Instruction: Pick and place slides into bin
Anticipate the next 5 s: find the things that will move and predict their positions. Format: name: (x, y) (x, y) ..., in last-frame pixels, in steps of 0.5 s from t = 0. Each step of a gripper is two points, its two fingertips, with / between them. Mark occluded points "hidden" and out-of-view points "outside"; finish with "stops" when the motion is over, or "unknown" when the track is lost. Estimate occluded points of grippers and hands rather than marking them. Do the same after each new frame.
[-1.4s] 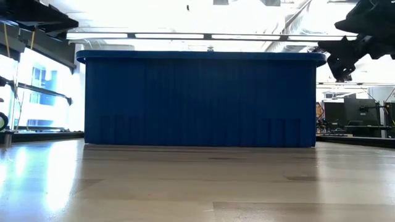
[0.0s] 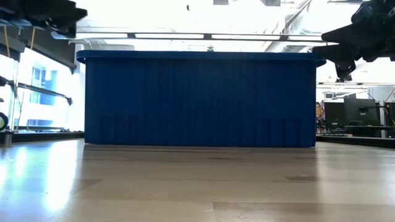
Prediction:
robot's left gripper: (89, 8)/(80, 3) (101, 26)/(93, 21) (97, 20)/(87, 14) outside (88, 19)/(76, 12) outside (73, 37)/(56, 29) stops
robot's right gripper: (322, 36)/(313, 48) (322, 37)/(313, 49) (322, 41)/(313, 52) (320, 44)/(312, 56) (320, 42)/(312, 54) (319, 43)/(312, 54) (316, 49)/(310, 59) stops

